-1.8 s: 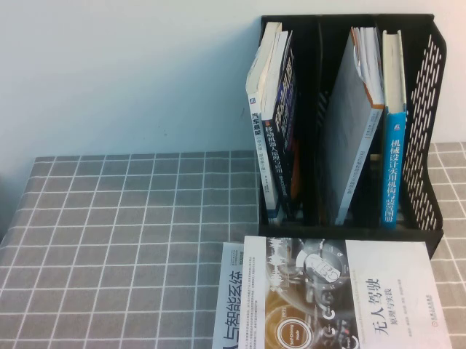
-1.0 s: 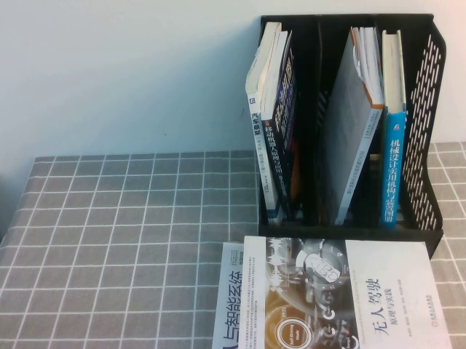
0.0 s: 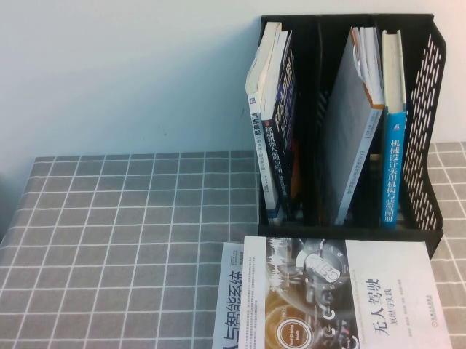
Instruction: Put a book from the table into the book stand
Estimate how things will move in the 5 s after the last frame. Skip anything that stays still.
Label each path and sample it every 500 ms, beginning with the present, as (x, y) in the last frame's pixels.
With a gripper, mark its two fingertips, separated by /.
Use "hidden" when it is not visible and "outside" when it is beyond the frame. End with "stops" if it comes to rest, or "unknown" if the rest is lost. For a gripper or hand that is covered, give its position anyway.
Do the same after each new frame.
white book with brown dashboard cover: (342, 308) (342, 308) (342, 308) (342, 308) (342, 308) (337, 309) (331, 309) (306, 310) (287, 310) stops
robot's left gripper: outside outside outside outside (92, 249)/(92, 249) (151, 260)/(154, 258) (175, 264)/(177, 263) (181, 267)/(191, 257) (195, 305)/(213, 282) (212, 303)/(230, 280) (159, 284)/(177, 257)
robot's right gripper: outside outside outside outside outside outside (449, 305)/(449, 305) (392, 307)/(392, 307) (386, 312)/(386, 312) stops

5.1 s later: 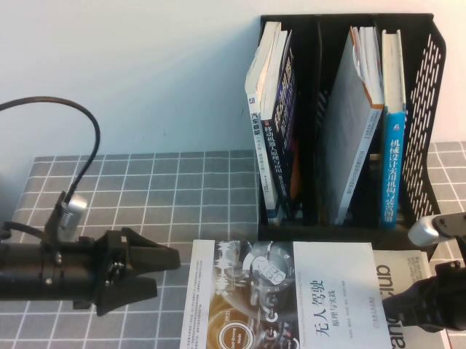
white book with brown dashboard cover: (284, 310) (284, 310) (284, 310) (283, 310) (265, 291) (244, 241) (251, 141) (258, 117) (264, 115) (269, 115) (274, 116)
robot's left gripper: (161, 286)/(179, 258) (205, 310)/(219, 280) (220, 318)/(230, 298) (223, 313)/(226, 306) (210, 285)/(212, 281) (189, 241)/(192, 237) (201, 95)/(207, 91) (197, 40)/(205, 36) (236, 67)/(245, 65) (236, 46)/(245, 44) (239, 13)/(249, 11)
robot's right gripper: (385, 312)/(385, 312) (384, 310)/(384, 310) (383, 309)/(383, 309) (383, 310)/(383, 310) (384, 309)/(384, 309) (398, 239)/(398, 239) (419, 192)/(419, 192) (421, 190)/(421, 190) (419, 193)/(419, 193) (416, 196)/(416, 196) (414, 198)/(414, 198)

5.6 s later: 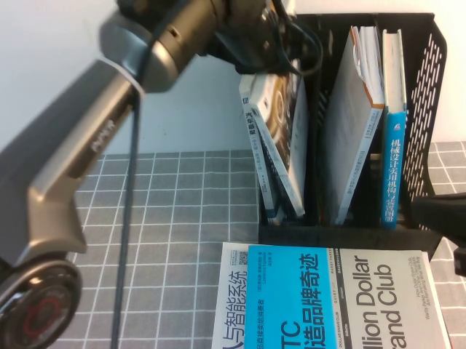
white book with brown dashboard cover: (280, 118) (281, 126) (283, 131) (286, 130) (288, 129) (288, 129) (289, 126) (289, 121) (288, 129) stops
robot's left gripper: (274, 63)/(283, 63) (267, 57)/(300, 56) outside outside outside (9, 16)/(9, 16) (24, 186)/(24, 186) (37, 194)/(37, 194) (28, 181)/(28, 181) (65, 248)/(66, 248) (58, 238)/(58, 238)
robot's right gripper: (410, 203)/(410, 203) (404, 214)/(404, 214) (338, 244)/(338, 244) (247, 218)/(247, 218) (240, 169)/(240, 168) (233, 130)/(233, 130) (227, 201)/(227, 201) (249, 152)/(249, 152) (215, 161)/(215, 161) (406, 266)/(406, 266) outside

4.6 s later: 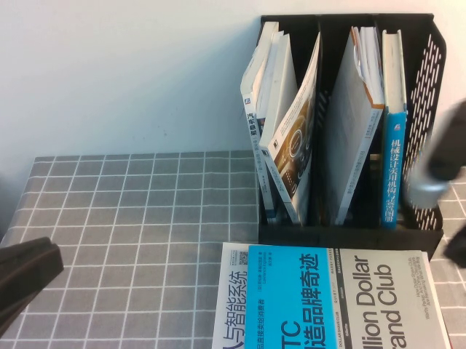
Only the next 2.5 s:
robot's left gripper: (65, 248)/(65, 248) (51, 225)/(51, 225) (42, 208)/(42, 208) (42, 207)/(42, 208) outside outside
robot's right gripper: (444, 253)/(444, 253) outside outside stops

